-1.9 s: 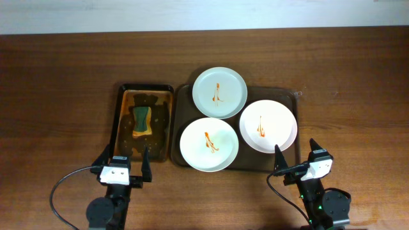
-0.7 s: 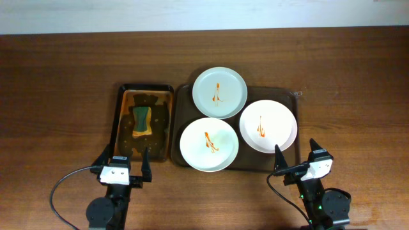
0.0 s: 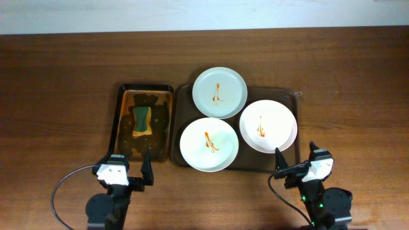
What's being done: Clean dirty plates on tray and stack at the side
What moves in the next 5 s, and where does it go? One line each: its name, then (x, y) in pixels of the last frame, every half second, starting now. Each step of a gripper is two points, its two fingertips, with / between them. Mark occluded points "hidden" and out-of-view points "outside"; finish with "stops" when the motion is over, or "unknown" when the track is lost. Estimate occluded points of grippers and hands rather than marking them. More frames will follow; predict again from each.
robot's left gripper: (116, 150)/(149, 152) (112, 134)/(147, 134) (118, 130)/(152, 129) (133, 113)/(154, 112) (137, 115)/(155, 114) (138, 118)/(155, 117) (137, 120)/(151, 119) (143, 122)/(143, 122) (145, 123)/(145, 123) (147, 128)/(147, 128) (148, 128)/(148, 128)
robot's right gripper: (278, 150)/(309, 145) (276, 147)/(308, 145) (261, 139)/(288, 139) (242, 148)/(262, 149) (234, 153)/(243, 155) (236, 152)/(241, 154) stops

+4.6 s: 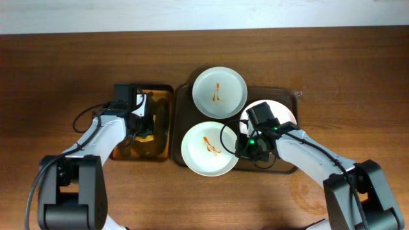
green and yellow sponge: (145, 128) (146, 128) (137, 94) (129, 73) (139, 96) (158, 120) (217, 141) (222, 148) (196, 128) (168, 120) (149, 122)
cream white plate: (210, 149) (212, 149) (212, 149) (212, 149) (212, 149) (212, 149) (212, 149) (211, 148) (213, 146) (217, 145) (223, 135)
robot's left gripper: (147, 128)/(147, 128) (149, 128)/(149, 128) (137, 94)/(137, 94) (128, 74)/(128, 74) (139, 98)/(139, 98) (159, 120)/(159, 120) (217, 141)/(217, 141) (221, 148)/(221, 148) (193, 140)/(193, 140) (157, 114)/(157, 114) (147, 125)/(147, 125)
robot's right gripper: (237, 154)/(238, 154) (238, 153)/(239, 154) (238, 153)/(239, 154) (238, 153)/(239, 154) (238, 153)/(239, 153) (238, 153)/(239, 153) (238, 153)/(239, 154) (238, 154)/(240, 154) (239, 155)/(240, 155) (240, 154)/(240, 154) (264, 127)/(264, 127)

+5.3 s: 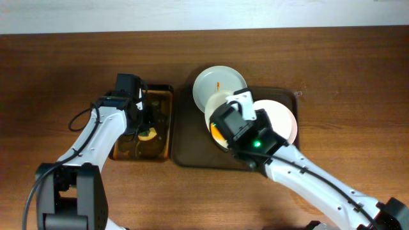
green and yellow sponge: (147, 127) (147, 127) (147, 127) (147, 127) (147, 127) (147, 127) (173, 128) (238, 132) (251, 151) (215, 134) (172, 118)
cream white plate: (226, 120) (263, 122) (300, 123) (336, 125) stops
pale pink plate: (268, 127) (268, 127) (268, 127) (268, 127) (268, 127) (267, 129) (259, 136) (245, 142) (246, 142) (248, 142) (259, 136)
robot's left gripper: (146, 126)/(146, 126) (146, 126)/(146, 126) (146, 126)/(146, 126) (146, 126)/(146, 126) (146, 126)/(146, 126) (146, 126)/(146, 126) (157, 122)/(157, 122) (237, 132)/(237, 132) (251, 152)/(251, 152) (225, 135)/(225, 135) (164, 115)/(164, 115)
robot's right gripper: (254, 112)/(255, 112) (246, 110)/(247, 110) (337, 122)/(337, 122) (352, 131)/(362, 143) (289, 139)/(303, 144) (289, 142)/(294, 145) (283, 148)/(283, 148) (271, 152)/(271, 152) (271, 152)/(271, 152) (270, 153)/(270, 153) (286, 138)/(286, 138)

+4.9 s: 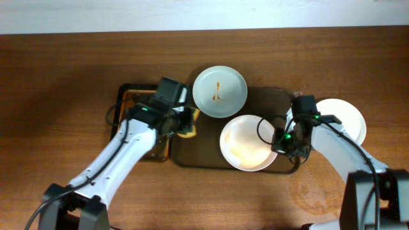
green and yellow sponge: (188, 122) (147, 113) (143, 114) (142, 114) (142, 114) (146, 114) (171, 118) (197, 122) (219, 126) (214, 126) (184, 113)
pale pink plate: (249, 142) (278, 122) (291, 112) (342, 120) (337, 125) stops
pale blue plate: (220, 91) (220, 91) (220, 91) (220, 91) (220, 91) (220, 93) (219, 105) (218, 118) (217, 128) (219, 128) (222, 128)
robot's left gripper: (187, 122)/(187, 122) (141, 111)/(141, 111) (141, 112)/(141, 112) (141, 113)/(141, 113) (141, 113)/(141, 113) (141, 114)/(141, 114) (141, 114)/(141, 114) (179, 112)/(179, 112) (221, 127)/(221, 127) (213, 124)/(213, 124) (182, 112)/(182, 112)
robot's right gripper: (276, 149)/(277, 149) (302, 120)/(303, 120) (309, 113)/(310, 113) (372, 140)/(372, 140) (325, 113)/(340, 128) (248, 93)/(267, 93) (245, 103)/(250, 104) (244, 133)/(244, 133) (243, 134)/(244, 134) (244, 134)/(244, 134) (248, 132)/(248, 132)

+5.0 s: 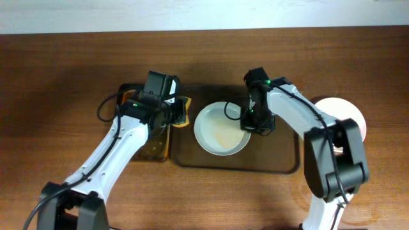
green and yellow sponge: (181, 112) (148, 114) (148, 123) (146, 124) (143, 121) (144, 127) stops
pale blue plate: (222, 128) (254, 108) (273, 104) (302, 110) (336, 124) stops
robot's left gripper: (180, 112)/(180, 112) (143, 116)/(143, 116) (142, 125)/(142, 125) (155, 125)/(155, 125) (145, 120)/(145, 120) (145, 128)/(145, 128) (142, 128)/(150, 128) (122, 135)/(153, 132) (107, 142)/(143, 141) stops
robot's right gripper: (250, 131)/(250, 131) (275, 100)/(275, 100) (277, 95)/(277, 95) (361, 124)/(361, 124) (326, 119)/(340, 127) (316, 118)/(330, 125) (307, 117)/(321, 122) (275, 120)/(308, 119) (285, 151)/(319, 149) (289, 141)/(325, 135) (290, 142)/(323, 142)

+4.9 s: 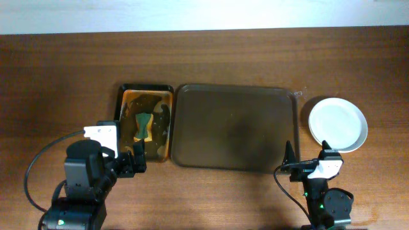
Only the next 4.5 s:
robot's left gripper: (107, 143)/(143, 142) (107, 143)/(143, 142) (107, 150)/(142, 150) (112, 147)/(146, 147) stops

